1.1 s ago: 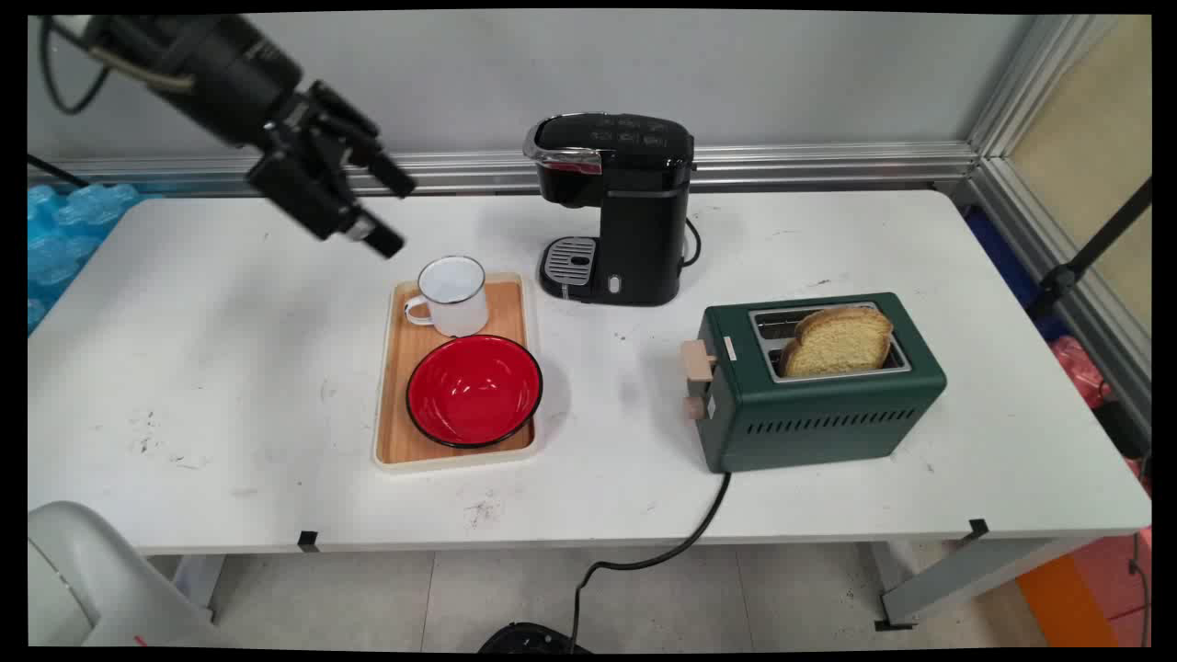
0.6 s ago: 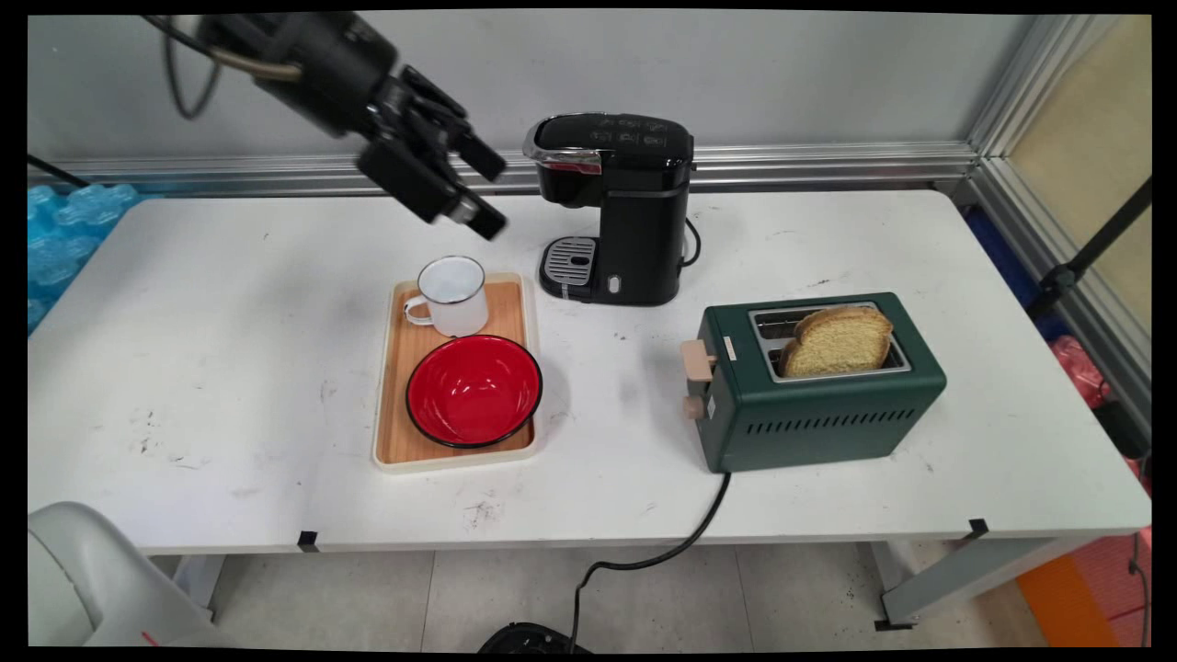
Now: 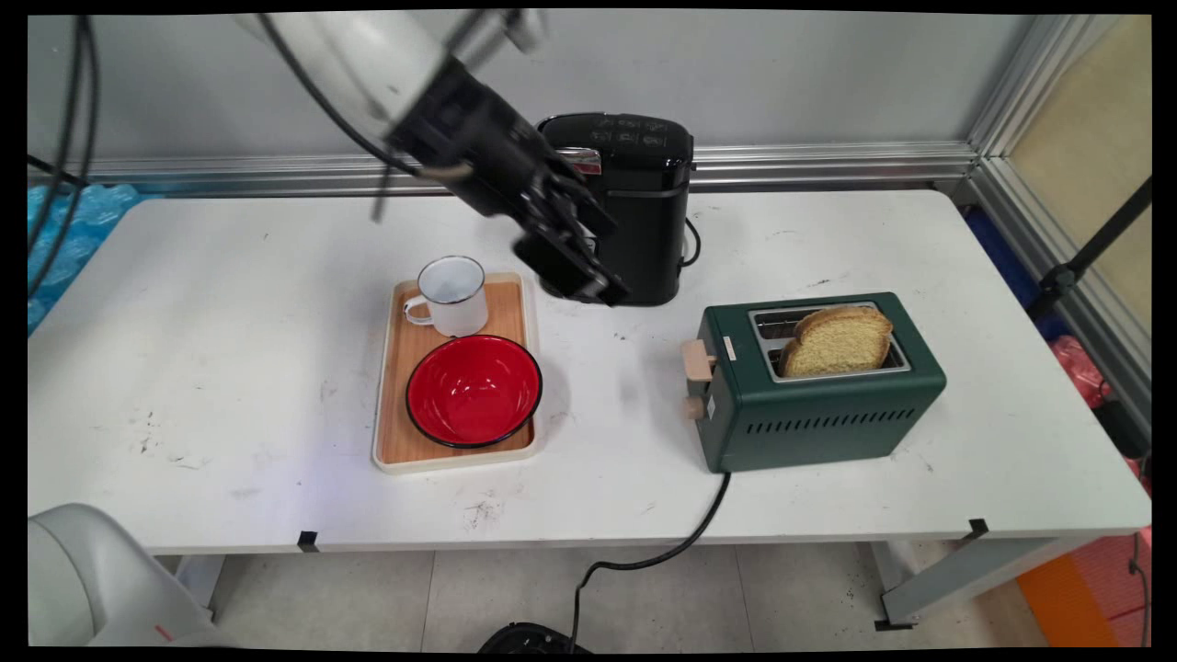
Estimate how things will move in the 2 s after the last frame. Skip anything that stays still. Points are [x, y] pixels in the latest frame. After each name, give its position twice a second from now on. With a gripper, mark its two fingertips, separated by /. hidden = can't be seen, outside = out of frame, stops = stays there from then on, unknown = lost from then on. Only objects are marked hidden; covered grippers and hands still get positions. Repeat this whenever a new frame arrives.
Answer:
robot gripper: [620, 298]/[609, 232] [676, 340]/[667, 282] [702, 353]/[699, 323] [705, 357]/[703, 346] [700, 376]/[698, 365]

